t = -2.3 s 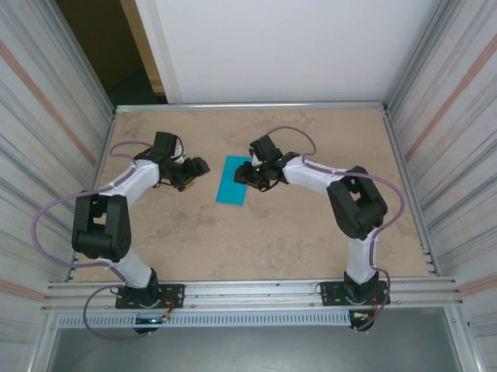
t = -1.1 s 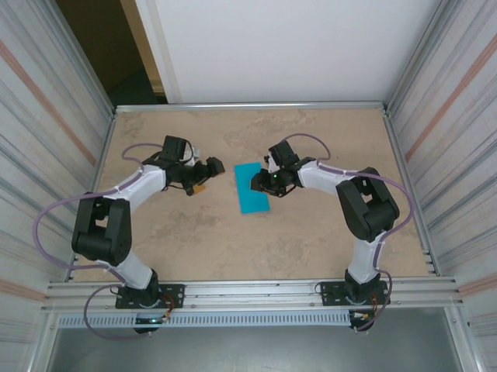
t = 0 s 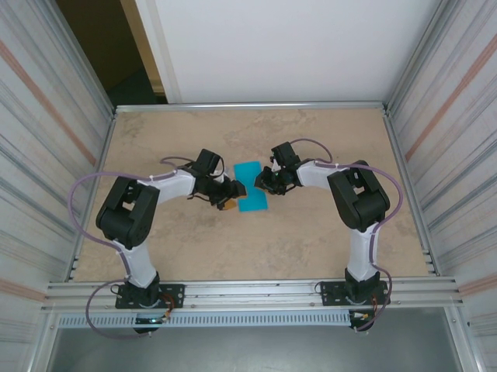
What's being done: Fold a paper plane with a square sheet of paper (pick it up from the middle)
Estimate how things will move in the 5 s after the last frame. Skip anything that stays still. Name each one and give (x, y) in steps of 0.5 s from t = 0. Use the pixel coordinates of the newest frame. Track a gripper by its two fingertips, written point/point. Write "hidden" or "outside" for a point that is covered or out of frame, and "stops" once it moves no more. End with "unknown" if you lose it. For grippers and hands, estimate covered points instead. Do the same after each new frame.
robot's left gripper: (237, 204)/(246, 197) (239, 203)/(246, 198) (239, 205)/(246, 200) (241, 198)/(247, 194) (242, 195)/(246, 192) (243, 191)/(243, 191) stops
robot's right gripper: (256, 186)/(260, 188) (256, 186)/(260, 188) (257, 186)/(260, 188) (257, 186)/(260, 188) (256, 186)/(260, 188) (254, 184)/(261, 188) (257, 177)/(272, 177) (241, 205)/(256, 191) (247, 204)/(258, 191) (248, 200)/(254, 192) (248, 198)/(249, 197)

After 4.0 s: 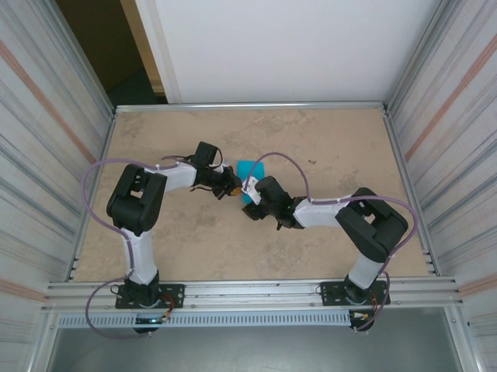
blue paper sheet: (252, 184) (251, 184) (251, 184) (250, 184) (248, 190) (247, 195) stops
robot's left gripper: (244, 189)/(244, 189) (244, 189)/(244, 189) (244, 190)/(245, 189) (227, 180)/(232, 174) (244, 180)/(249, 177) (242, 189)/(245, 188) stops
robot's right gripper: (246, 205)/(258, 191) (248, 200)/(254, 192) (248, 198)/(249, 196) (250, 200)/(251, 200) (245, 208)/(245, 207) (245, 213)/(246, 213) (252, 206)/(252, 206) stops

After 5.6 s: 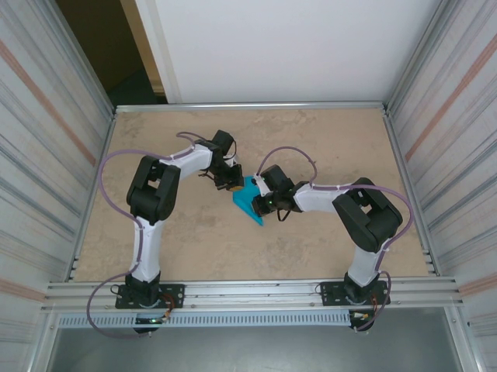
robot's left gripper: (241, 189)/(242, 188) (241, 189)/(242, 188) (241, 189)/(242, 188) (236, 178)/(239, 176) (246, 196)/(248, 194) (248, 202)/(249, 201) (245, 207)/(246, 206) stops

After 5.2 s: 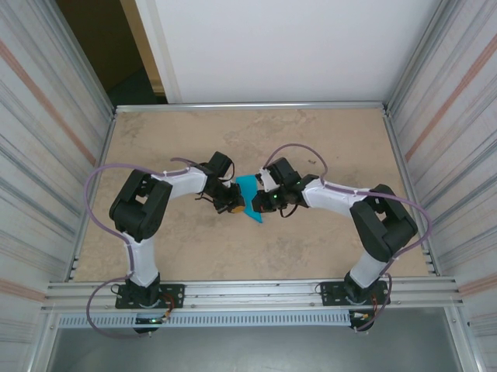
robot's left gripper: (243, 209)/(243, 209) (243, 209)/(243, 209) (243, 209)/(243, 209) (243, 209)/(243, 209) (243, 209)/(243, 209) (243, 209)/(243, 209) (243, 209)/(243, 209) (243, 209)/(243, 209) (243, 208)/(244, 208) (248, 201)/(249, 200) (248, 206)/(249, 205)
robot's right gripper: (253, 207)/(253, 207) (248, 212)/(248, 212) (249, 215)/(249, 215) (250, 216)/(250, 216) (250, 216)/(251, 216) (251, 216)/(251, 216) (259, 224)/(260, 224) (257, 218)/(257, 218) stops

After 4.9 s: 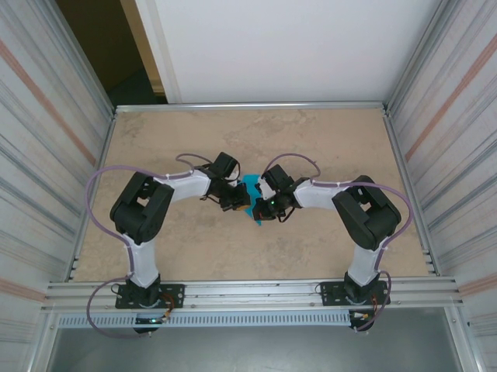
blue paper sheet: (248, 196) (245, 195) (244, 195) (244, 195) (244, 195) (244, 195) (244, 195) (244, 195) (244, 194) (244, 193) (242, 188)
robot's left gripper: (249, 206)/(250, 206) (238, 201)/(239, 200) (219, 185)/(221, 184) (222, 193)/(229, 188) (224, 194)/(231, 187) (229, 199)/(237, 192) (233, 202)/(238, 198) (236, 202)/(240, 198) (237, 201)/(241, 198) (238, 199)/(240, 198) (236, 195)/(237, 195)
robot's right gripper: (254, 218)/(255, 218) (253, 217)/(253, 217) (253, 215)/(254, 215) (249, 199)/(255, 199) (251, 201)/(255, 202) (253, 202)/(256, 203) (253, 203)/(256, 203) (253, 203)/(255, 203) (253, 202)/(256, 203) (252, 202)/(256, 202) (259, 194)/(267, 195)

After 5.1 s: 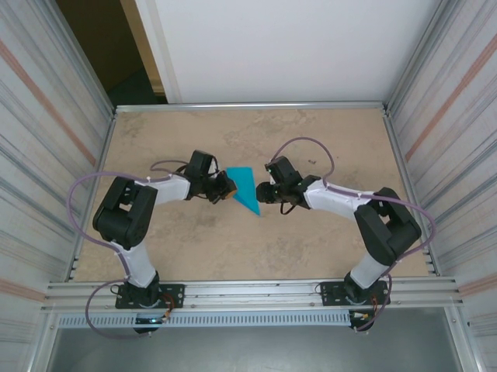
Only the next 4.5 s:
robot's left gripper: (236, 191)/(237, 190) (236, 182)/(237, 181) (235, 183)/(236, 182) (235, 182)/(237, 181) (226, 177)/(230, 173) (225, 187)/(228, 184) (234, 187)/(236, 184) stops
robot's right gripper: (259, 193)/(268, 193) (248, 195)/(257, 191) (246, 196)/(253, 193) (247, 196)/(252, 193) (248, 195)/(251, 193) (249, 194)/(251, 193) (250, 195)/(253, 193) (246, 193)/(252, 189) (248, 193)/(252, 190) (248, 194)/(249, 192)

